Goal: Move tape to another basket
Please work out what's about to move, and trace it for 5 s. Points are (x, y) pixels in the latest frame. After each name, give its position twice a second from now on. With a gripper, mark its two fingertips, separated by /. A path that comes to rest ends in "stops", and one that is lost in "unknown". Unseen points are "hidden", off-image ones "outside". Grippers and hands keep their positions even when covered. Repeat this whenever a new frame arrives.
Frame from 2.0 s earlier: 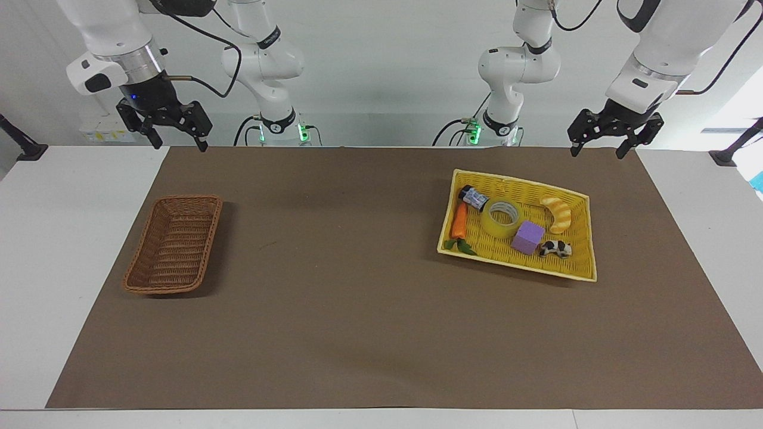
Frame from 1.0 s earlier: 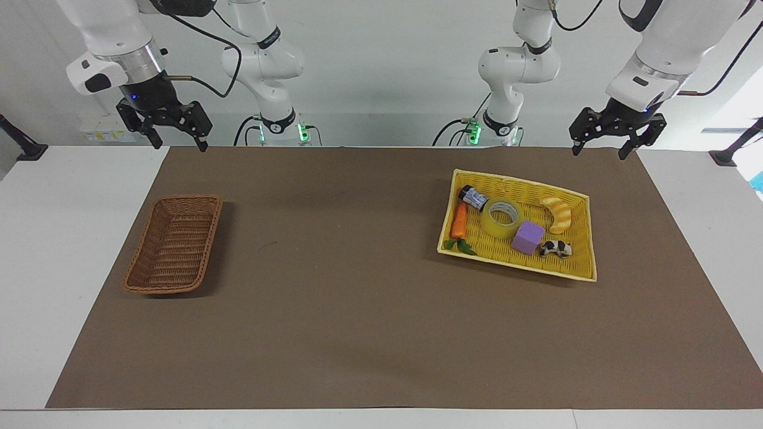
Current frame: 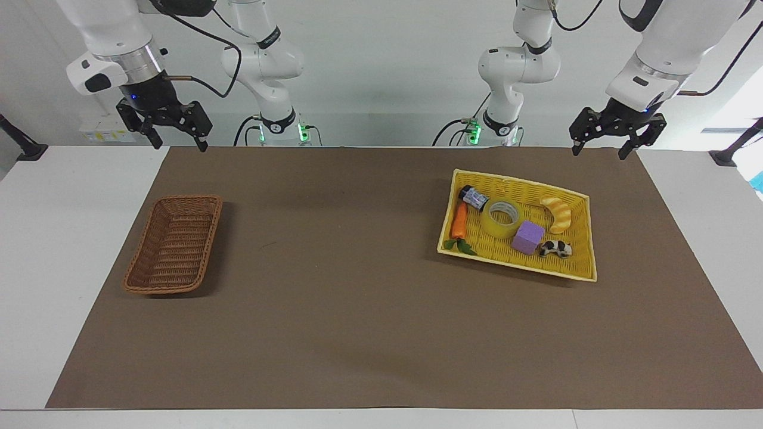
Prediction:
yellow tape roll: (501, 218) (501, 218) (501, 218) (501, 218) (501, 218) (501, 218) (503, 218) (507, 213) (511, 197) (445, 190) (399, 188)
robot's left gripper: (578, 152)/(621, 156) (577, 152)/(621, 155) (574, 150)/(616, 153) (559, 168)/(599, 172) (537, 181)/(573, 184) (510, 213)/(539, 208) (507, 220)/(520, 216) (521, 213)/(527, 210) (524, 196)/(531, 194) (458, 194)/(466, 193) (412, 194)/(419, 195)
robot's right gripper: (161, 146)/(203, 149) (161, 146)/(203, 149) (161, 146)/(203, 149) (161, 146)/(203, 149) (161, 146)/(203, 149) (161, 146)/(203, 149) (161, 146)/(203, 149) (166, 151)/(210, 153) (206, 181)/(249, 178) (289, 186)/(328, 176) (330, 199)/(366, 185)

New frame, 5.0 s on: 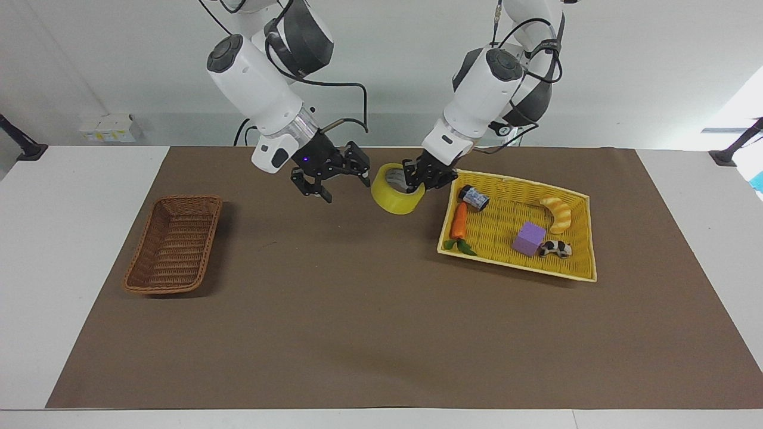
yellow tape roll: (397, 188) (378, 197) (370, 197) (365, 197) (364, 195) (365, 196) (345, 200) (267, 195) (203, 213) (183, 231) (180, 233)
robot's left gripper: (410, 195)/(418, 196) (390, 206)/(397, 207) (379, 202)/(386, 203) (374, 202)/(381, 203) (372, 195)/(393, 200) (379, 188)/(406, 193) (447, 201)/(481, 203) (540, 200)/(583, 202) (612, 175)/(652, 172) (604, 170)/(647, 170) (602, 173)/(646, 173)
robot's right gripper: (331, 199)/(366, 184) (341, 202)/(373, 181) (337, 210)/(368, 187) (347, 207)/(368, 192) (355, 203)/(358, 202) (359, 202)/(359, 202) (338, 208)/(338, 208) (264, 202)/(264, 202) (197, 222)/(197, 222) (180, 236)/(180, 236) (178, 238)/(178, 238)

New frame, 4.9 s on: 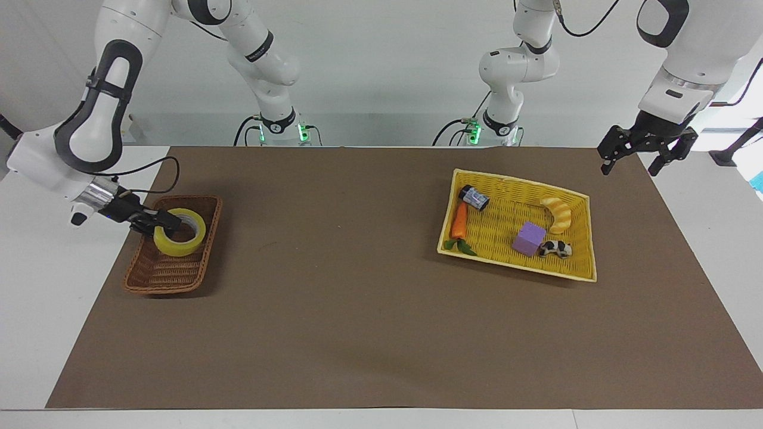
yellow tape roll: (180, 232) (181, 238) (179, 240) (175, 246) stops
robot's left gripper: (605, 172)/(649, 173) (594, 173)/(638, 173) (579, 168)/(622, 168) stops
robot's right gripper: (178, 237)/(178, 237) (181, 242)/(181, 242) (171, 246)/(184, 242) (145, 252)/(168, 244) (137, 248)/(171, 242) (155, 233)/(193, 235) (205, 205)/(242, 211) (171, 154)/(210, 163) (151, 138)/(192, 145) (160, 139)/(202, 144) (158, 135)/(200, 140)

